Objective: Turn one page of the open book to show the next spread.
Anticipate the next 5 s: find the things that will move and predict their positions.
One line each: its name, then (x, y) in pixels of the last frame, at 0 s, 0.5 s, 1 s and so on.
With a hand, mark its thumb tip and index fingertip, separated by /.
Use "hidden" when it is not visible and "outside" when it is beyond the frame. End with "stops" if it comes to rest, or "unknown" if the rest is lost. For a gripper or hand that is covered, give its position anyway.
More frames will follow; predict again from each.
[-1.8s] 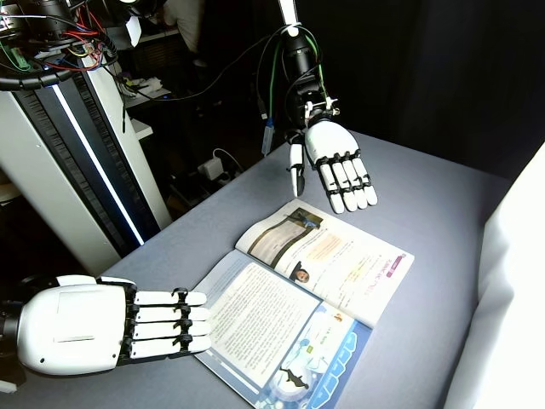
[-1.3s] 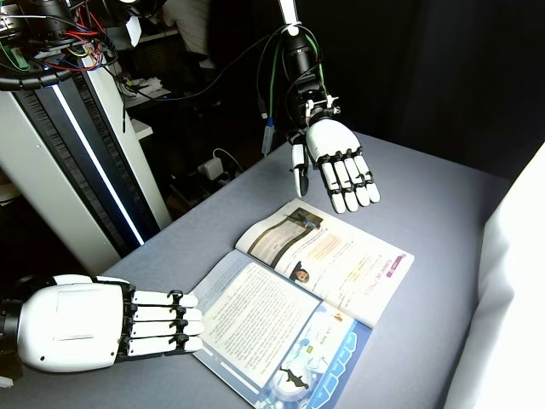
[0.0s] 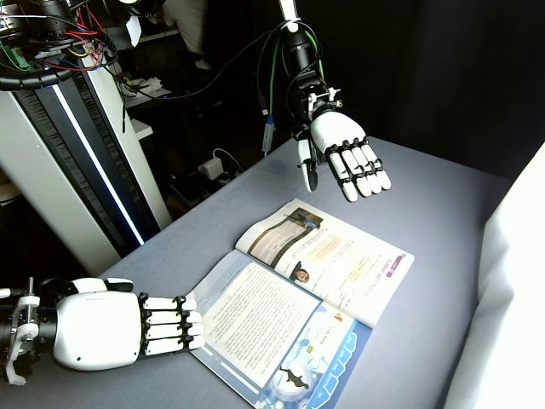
open textbook: (293, 303) (293, 303) (293, 303) (293, 303) (293, 303) (299, 302) (313, 299) (324, 298) stops
left robot hand: (131, 285)/(195, 304) (136, 287)/(197, 308) (141, 287)/(202, 306) (160, 279)/(221, 292) (192, 259)/(250, 266) (217, 235)/(273, 237) (230, 206)/(284, 200) (231, 176)/(282, 161) (228, 164)/(279, 147) (207, 178)/(267, 159) (189, 222)/(255, 217)
right robot hand: (311, 190)/(353, 200) (309, 190)/(353, 199) (308, 189)/(353, 197) (310, 188)/(357, 193) (314, 184)/(361, 186) (318, 179)/(368, 179) (324, 174)/(376, 170) (329, 166)/(384, 161) (333, 158)/(389, 152) (330, 158)/(389, 149) (329, 160)/(385, 153)

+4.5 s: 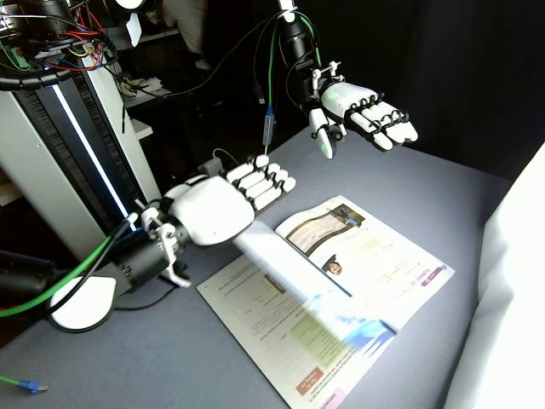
open textbook: (324, 298) (324, 298) (324, 298) (319, 298) (299, 299) (289, 301) (289, 301) (289, 301) (289, 301) (292, 299) (306, 292)
left robot hand: (207, 178)/(267, 159) (189, 222)/(255, 217) (189, 247)/(250, 249) (183, 267)/(240, 276) (162, 266)/(215, 280) (156, 260)/(217, 280) (143, 271)/(205, 291) (140, 283)/(198, 309) (141, 286)/(197, 312) (148, 288)/(206, 309) (163, 282)/(221, 300)

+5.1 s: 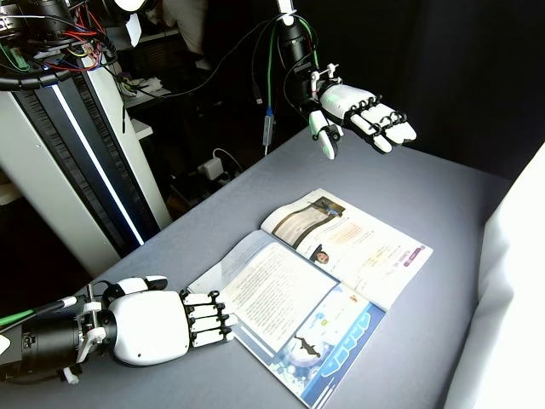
left robot hand: (166, 281)/(224, 298) (152, 266)/(213, 284) (161, 265)/(221, 275) (173, 265)/(232, 274) (186, 261)/(245, 268) (204, 251)/(262, 255) (225, 237)/(282, 237) (246, 223)/(301, 220) (267, 210)/(320, 204) (280, 201)/(330, 193) (285, 167)/(322, 159)
right robot hand: (332, 158)/(389, 152) (333, 158)/(390, 150) (331, 158)/(388, 148) (332, 156)/(390, 146) (331, 155)/(390, 146) (332, 153)/(391, 143) (334, 150)/(393, 138) (335, 146)/(395, 134) (337, 142)/(398, 128) (340, 139)/(400, 125) (342, 136)/(405, 118)

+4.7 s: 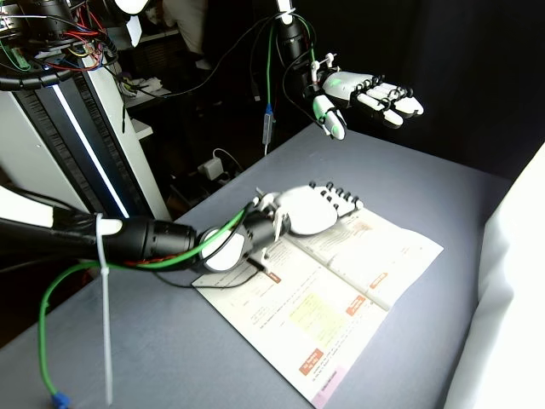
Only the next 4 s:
left robot hand: (285, 197)/(334, 188) (285, 147)/(313, 140) (281, 111)/(319, 98) (258, 147)/(305, 128) (223, 212)/(289, 205) (181, 276)/(242, 302) (137, 293)/(186, 314) (106, 266)/(139, 290) (88, 251)/(110, 276)
right robot hand: (341, 138)/(401, 124) (342, 135)/(407, 114) (348, 135)/(404, 117) (348, 135)/(403, 117) (336, 142)/(392, 127) (320, 154)/(379, 139) (310, 158)/(369, 141) (301, 158)/(365, 140) (295, 158)/(362, 140)

